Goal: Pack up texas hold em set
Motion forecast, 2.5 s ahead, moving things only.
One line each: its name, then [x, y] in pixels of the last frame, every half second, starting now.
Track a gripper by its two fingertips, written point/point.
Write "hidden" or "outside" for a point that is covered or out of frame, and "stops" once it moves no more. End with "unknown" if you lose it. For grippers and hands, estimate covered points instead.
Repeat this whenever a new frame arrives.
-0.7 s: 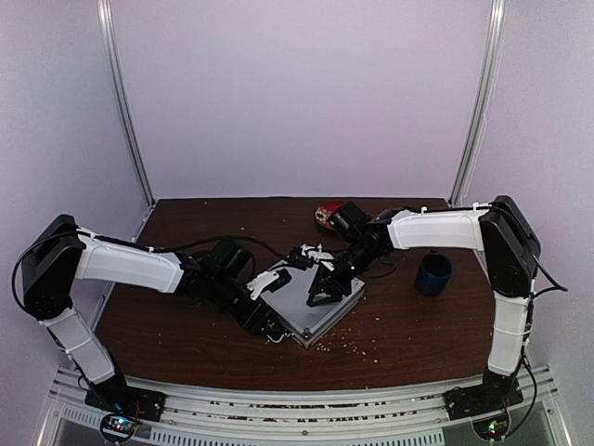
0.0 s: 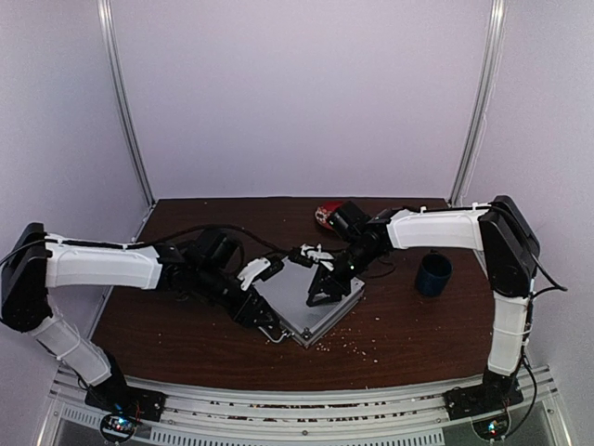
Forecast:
robot's left gripper: [268, 311]/[278, 323] [262, 327]/[262, 327] [269, 326]/[270, 327] [272, 327]/[272, 327] [265, 301]/[267, 303] [206, 198]/[232, 214]
robot's right gripper: [309, 305]/[311, 295] [309, 305]/[311, 295] [309, 306]/[311, 295] [308, 305]/[309, 295] [315, 302]/[318, 292] [375, 197]/[403, 180]

